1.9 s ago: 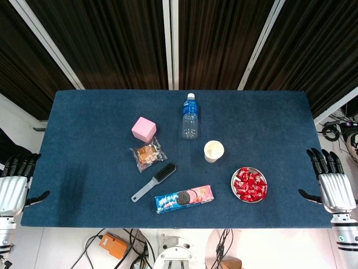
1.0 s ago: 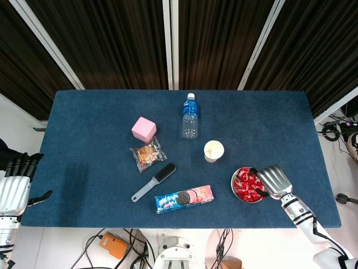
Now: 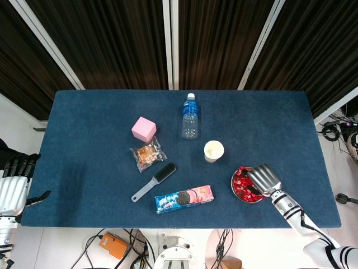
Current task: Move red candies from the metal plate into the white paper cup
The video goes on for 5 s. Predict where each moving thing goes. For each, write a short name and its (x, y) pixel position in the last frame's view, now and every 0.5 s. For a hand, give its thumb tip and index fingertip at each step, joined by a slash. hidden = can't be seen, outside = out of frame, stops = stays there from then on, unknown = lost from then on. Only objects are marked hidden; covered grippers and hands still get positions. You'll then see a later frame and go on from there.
red wrapped candy: (242, 171) (243, 170) (242, 161) (223, 149) (213, 149) (211, 152) stops
red wrapped candy: (239, 189) (239, 189) (240, 190) (240, 190) (240, 190) (240, 190) (240, 190) (240, 188) (238, 174) (222, 141) (210, 149)
red wrapped candy: (237, 180) (238, 178) (241, 173) stops
right robot hand: (247, 187)/(242, 171) (246, 181)/(242, 168) (247, 162)/(246, 154) (228, 150)/(226, 142) (218, 147)/(214, 139) (231, 157)/(226, 144) (240, 186)/(234, 171) (240, 192)/(237, 178) (238, 179)/(236, 168) (223, 145)/(222, 137) (214, 150)/(209, 140)

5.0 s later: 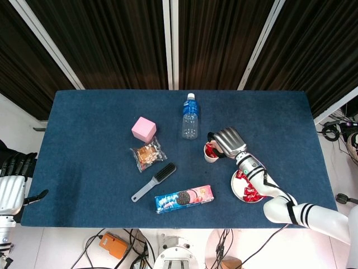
red wrapped candy: (246, 174) (246, 174) (246, 173) (246, 174) (244, 174) (245, 174) (238, 157) (215, 147) (212, 150) stops
right robot hand: (214, 150)/(209, 140) (234, 154)/(229, 141) (252, 177)/(247, 164) (249, 176)/(243, 165) (248, 177)/(242, 166) (249, 178)/(244, 168) (238, 161)/(236, 153) (215, 152)/(213, 143) (216, 152)/(211, 141) (243, 176)/(238, 162) (244, 182)/(239, 168)

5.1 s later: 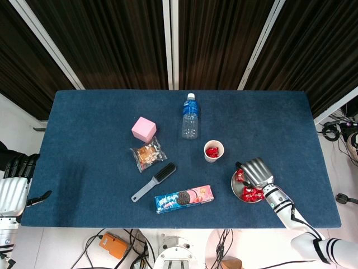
red wrapped candy: (240, 175) (240, 177) (241, 177) (241, 168) (221, 153) (212, 148) stops
red wrapped candy: hidden hidden hidden hidden hidden hidden (254, 178) (254, 177) (252, 177) (250, 176) (242, 163)
right robot hand: (243, 182)/(238, 168) (243, 183)/(238, 168) (243, 182)/(238, 169) (240, 171)/(239, 163) (220, 158)/(218, 148) (215, 152)/(210, 140) (237, 161)/(232, 146) (255, 175)/(252, 161) (255, 181)/(250, 167) (251, 179)/(247, 168) (241, 167)/(239, 158)

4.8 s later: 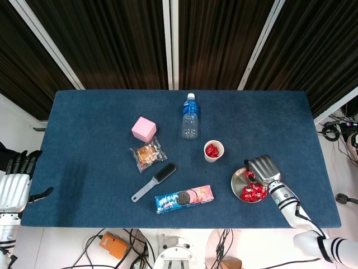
red wrapped candy: (249, 174) (230, 148) (211, 148) (213, 150) stops
red wrapped candy: hidden (258, 179) hidden (258, 178) (258, 178) (256, 178) (253, 178) (253, 177) (240, 154) (219, 146) (213, 147)
red wrapped candy: (255, 186) (255, 184) (255, 184) (255, 184) (253, 184) (252, 184) (250, 184) (248, 184) stops
right robot hand: (249, 177)/(247, 169) (229, 151)/(227, 143) (213, 152)/(210, 142) (235, 157)/(231, 146) (250, 170)/(243, 157) (260, 181)/(252, 166) (257, 180)/(247, 167) (255, 179)/(248, 167) (239, 157)/(236, 148) (219, 149)/(216, 140) (221, 150)/(217, 140)

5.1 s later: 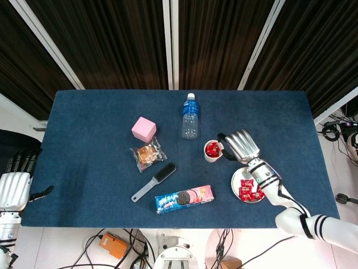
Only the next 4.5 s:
red wrapped candy: (247, 183) (247, 183) (247, 183) (247, 181) (244, 179) (238, 154) (220, 149) (213, 148) stops
right robot hand: (222, 150)/(219, 140) (253, 189)/(248, 173) (251, 189)/(248, 174) (249, 187)/(246, 174) (247, 184)/(244, 174) (241, 157)/(239, 149) (224, 153)/(221, 144) (217, 153)/(212, 140) (226, 153)/(221, 139) (267, 172)/(265, 149)

